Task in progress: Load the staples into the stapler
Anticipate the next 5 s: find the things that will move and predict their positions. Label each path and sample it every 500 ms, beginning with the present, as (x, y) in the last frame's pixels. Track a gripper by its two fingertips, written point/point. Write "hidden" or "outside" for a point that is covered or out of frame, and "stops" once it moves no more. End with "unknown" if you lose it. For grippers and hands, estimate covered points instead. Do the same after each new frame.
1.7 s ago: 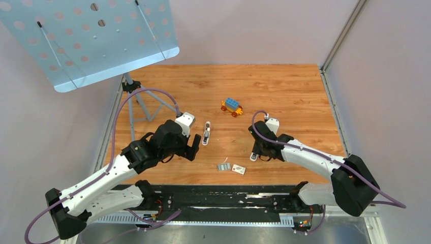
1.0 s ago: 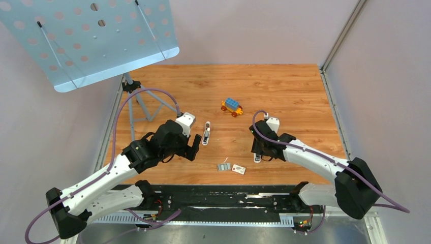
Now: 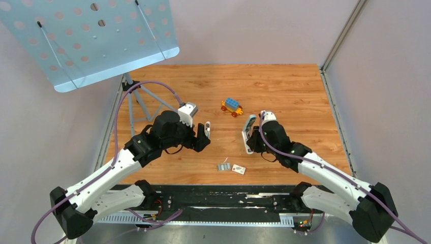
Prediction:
light blue and white stapler: (249, 133) (241, 135) (236, 137) (236, 136) (237, 136) (237, 135) (238, 135) (238, 136) (238, 137) (236, 137) (233, 138)
robot's left gripper: (196, 133)/(210, 141) (219, 123)/(227, 135) (231, 130)/(233, 145) (235, 135)/(235, 147) (236, 136)/(235, 144) (236, 137)/(235, 146) (234, 137)/(234, 142) (234, 139)/(234, 142) (233, 140)/(233, 144) (229, 140)/(231, 144) (227, 131)/(230, 134)
robot's right gripper: (248, 142)/(250, 141) (237, 146)/(239, 144) (236, 148)/(237, 146) (236, 147)/(237, 144) (236, 147)/(237, 144) (237, 145)/(237, 142) (236, 145)/(237, 142) (239, 146)/(243, 141) (241, 144)/(244, 142) (240, 145)/(244, 143) (246, 143)/(251, 143)

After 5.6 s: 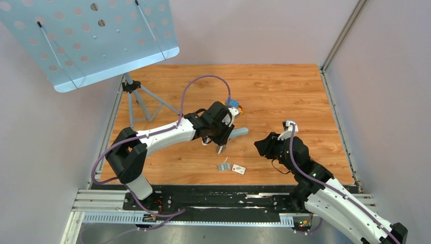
light blue and white stapler: (230, 138) (230, 138) (231, 130) (234, 125) (237, 125) (240, 125) (245, 127) (253, 130) (259, 132) (258, 133) (258, 136)
robot's left gripper: (222, 139)/(227, 142) (220, 140)/(225, 144) (223, 132)/(228, 135) (227, 130)/(231, 132) (234, 133)/(235, 136) (234, 134)/(235, 138) (227, 128)/(234, 138) (206, 121)/(219, 134) (198, 129)/(212, 139) (201, 133)/(214, 142) (210, 139)/(220, 148)
robot's right gripper: (255, 142)/(261, 142) (254, 143)/(260, 144) (241, 148)/(246, 149) (237, 145)/(244, 141) (234, 148)/(237, 143) (233, 149)/(235, 146) (240, 142)/(243, 140) (258, 145)/(262, 146) (258, 147)/(263, 147) (256, 149)/(262, 149) (257, 145)/(266, 146)

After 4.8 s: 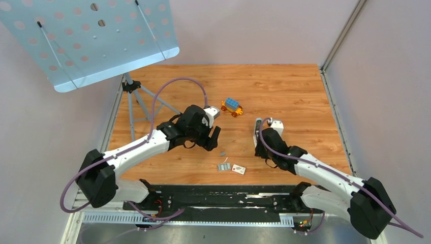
small grey staple strip: (223, 154) hidden hidden hidden hidden hidden (228, 139) (232, 134) stops
robot's left gripper: (205, 137)/(217, 145) (220, 141)/(228, 150) (221, 148)/(226, 155) (220, 152)/(223, 157) (222, 153)/(224, 155) (222, 154)/(223, 156) (226, 141)/(226, 141) (231, 134)/(231, 135) stops
robot's right gripper: (256, 148)/(265, 149) (259, 142)/(275, 144) (268, 140)/(287, 144) (270, 140)/(288, 145) (269, 141)/(288, 146) (259, 141)/(277, 142) (240, 139)/(250, 136) (238, 133)/(240, 132) (237, 132)/(238, 131) (235, 133)/(235, 132) (233, 132)/(234, 131)

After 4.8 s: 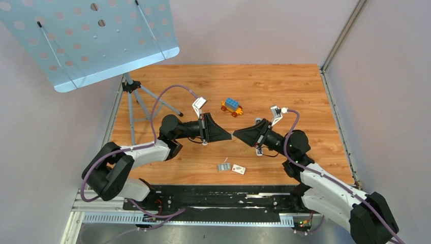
small grey staple strip: (232, 135) (232, 135) (232, 135) (232, 135) (234, 136) (243, 134) hidden hidden hidden hidden hidden
robot's left gripper: (231, 136)/(231, 136) (231, 136)/(231, 137) (231, 136)/(231, 136) (231, 136)/(231, 136) (231, 136)/(231, 138) (223, 133)/(229, 141) (196, 135)/(208, 149) (183, 134)/(198, 148) stops
robot's right gripper: (234, 132)/(234, 131) (233, 133)/(233, 132) (233, 133)/(233, 132) (233, 133)/(233, 132) (234, 132)/(234, 132) (244, 130)/(245, 130) (258, 139)/(260, 138) (262, 143)/(264, 142) (260, 142)/(262, 142) stops

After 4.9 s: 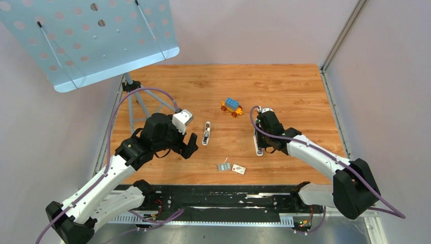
robot's left gripper: (183, 134)/(198, 147) (183, 134)/(198, 147) (183, 134)/(198, 147) (183, 134)/(198, 147) (181, 134)/(197, 146) (193, 130)/(204, 136) (221, 134)/(228, 139) (230, 131)/(237, 136) (239, 139)/(245, 143) (244, 144)/(249, 147) (246, 146)/(251, 149)
robot's right gripper: (258, 142)/(260, 142) (259, 143)/(261, 143) (259, 144)/(261, 144) (258, 145)/(262, 145) (259, 143)/(264, 142) (263, 139)/(267, 139) (265, 147)/(269, 147) (259, 149)/(263, 149) (257, 148)/(262, 149) (262, 121)/(273, 123) (261, 114)/(268, 115)

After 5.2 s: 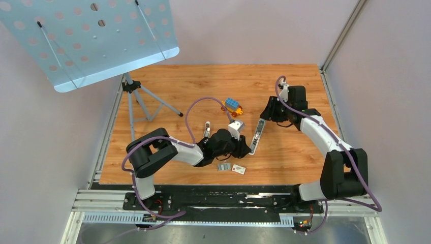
robot's right gripper: (260, 116)/(266, 117) (260, 118)/(264, 119) (261, 125)/(265, 125) (262, 130)/(266, 131) (259, 130)/(266, 130) (255, 136)/(265, 129) (253, 141)/(262, 129) (255, 136)/(260, 128) (257, 131)/(260, 127) (259, 129)/(263, 126) (255, 136)/(262, 129)

